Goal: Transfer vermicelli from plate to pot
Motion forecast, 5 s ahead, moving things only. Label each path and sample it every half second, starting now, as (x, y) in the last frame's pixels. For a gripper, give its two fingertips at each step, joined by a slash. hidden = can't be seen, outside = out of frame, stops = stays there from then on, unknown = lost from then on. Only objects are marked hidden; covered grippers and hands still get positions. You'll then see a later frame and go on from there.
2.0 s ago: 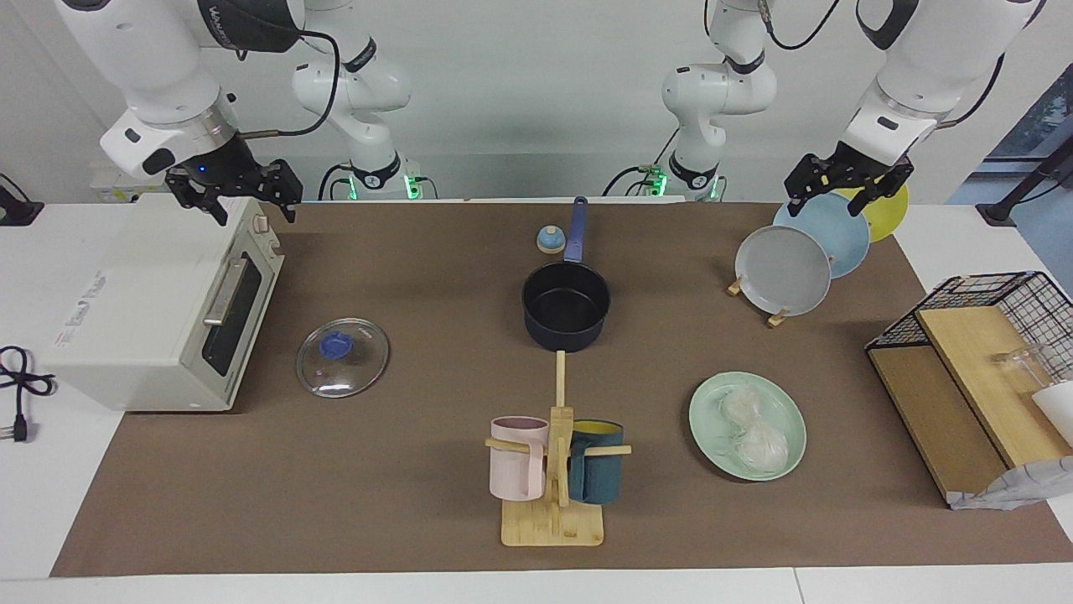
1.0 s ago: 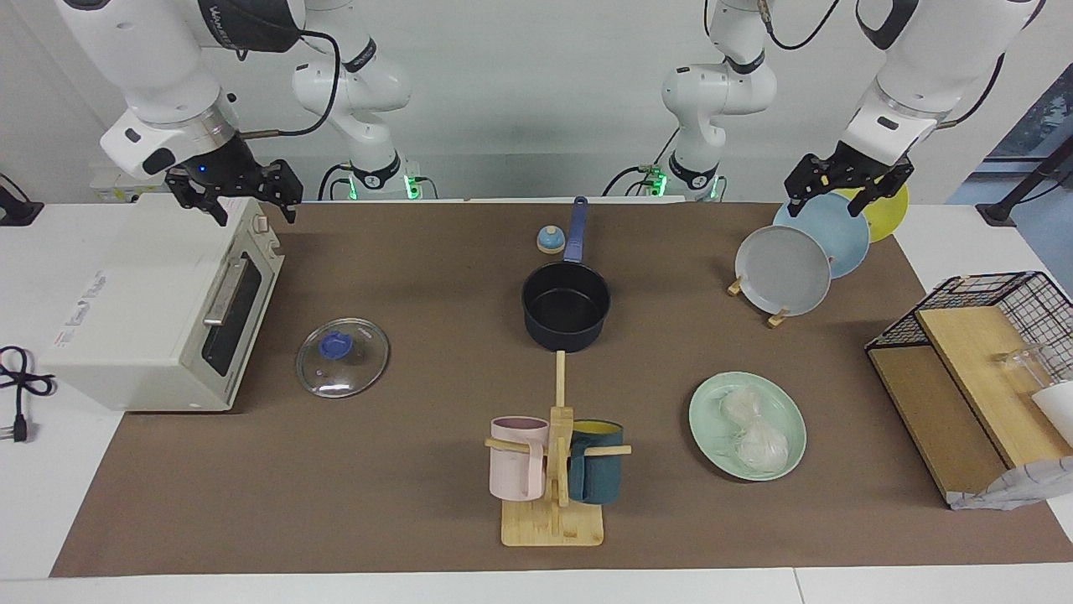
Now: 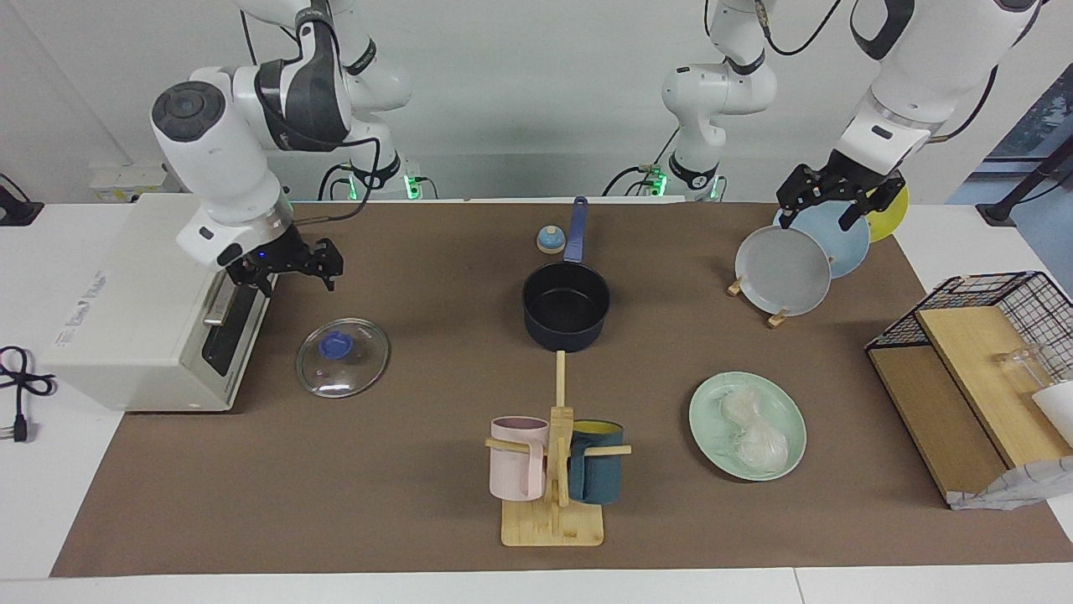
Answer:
glass lid with blue knob: (342, 357) (342, 357) (342, 357) (342, 357) (342, 357) (344, 357) (344, 356) (345, 356) (352, 346) (378, 327) (420, 309)
white vermicelli bundle: (754, 433) (754, 433) (754, 433) (754, 433) (755, 433) (761, 436) (758, 348) (644, 262) (566, 266) (563, 300) (566, 310)
robot's left gripper: (788, 225)/(843, 225) (767, 297)/(820, 298) (733, 383)/(782, 384) (734, 420)/(784, 421) (734, 426)/(783, 428) (754, 427)/(769, 428) (757, 347)/(770, 348) (642, 242)/(655, 242) (558, 254)/(570, 254) (556, 293)/(567, 293) (555, 303)/(573, 303)
robot's right gripper: (271, 292)/(329, 287) (298, 339)/(349, 330) (309, 347)/(358, 337) (316, 357)/(363, 347) (317, 356)/(363, 345) (323, 356)/(359, 346) (329, 355)/(354, 348) (329, 356)/(354, 348) (337, 347)/(363, 338) (361, 325)/(389, 317) (406, 305)/(434, 300)

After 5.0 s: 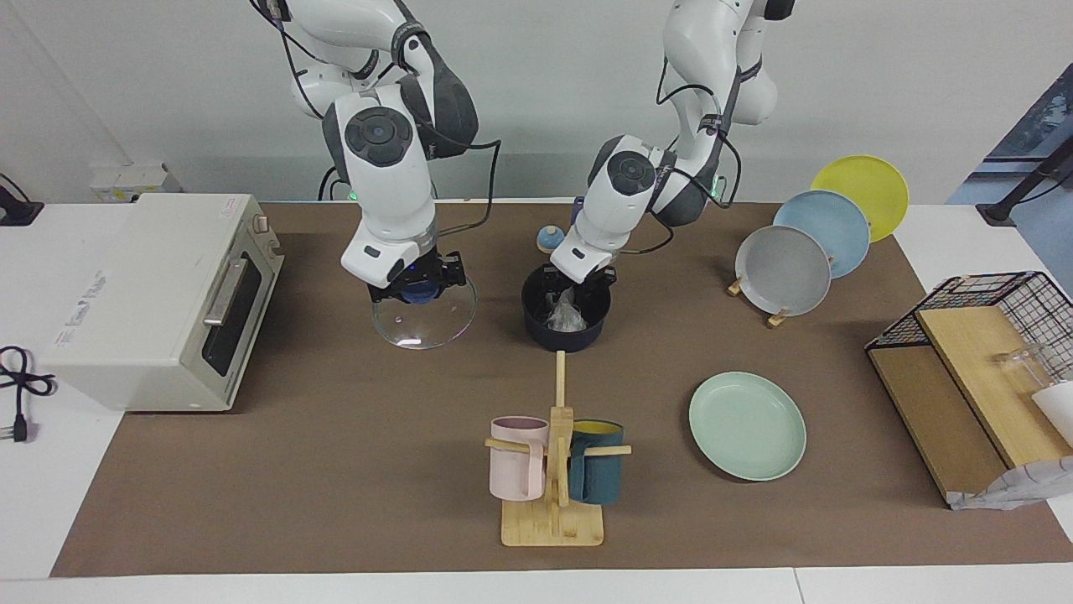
glass lid with blue knob: (422, 309) (478, 294) (528, 290) (564, 296) stops
robot's left gripper: (555, 303)/(575, 303) (617, 270)/(664, 272) (739, 238)/(791, 240) (767, 237)/(820, 236) (770, 226)/(824, 224) (784, 217)/(841, 214) (777, 225)/(833, 222) stops
robot's right gripper: (408, 304)/(436, 299) (463, 291)/(488, 288) (528, 282)/(551, 280) (553, 292)/(575, 290) (550, 301)/(572, 300) (553, 299)/(574, 298) (554, 298)/(575, 297) (554, 298)/(575, 297) (555, 296)/(576, 295) (546, 295)/(584, 293) (502, 295)/(552, 295)

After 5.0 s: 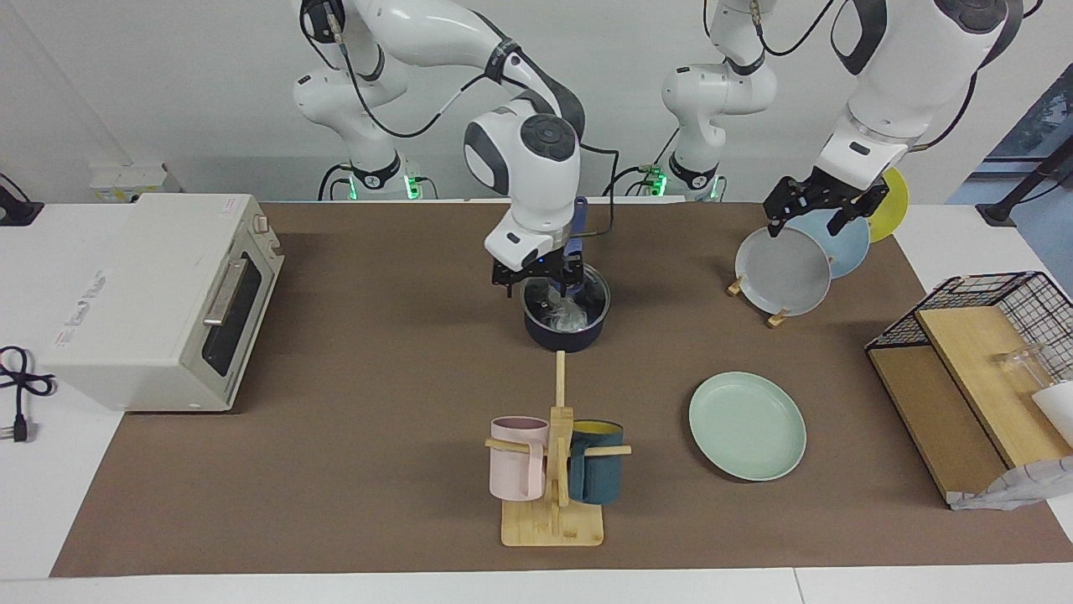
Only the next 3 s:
robot's right gripper: (512, 295)/(560, 296) (392, 264)/(448, 264) (287, 211)/(348, 213) (259, 210)/(318, 213) (259, 216)/(319, 216) (254, 212)/(315, 212) (242, 211)/(303, 212)

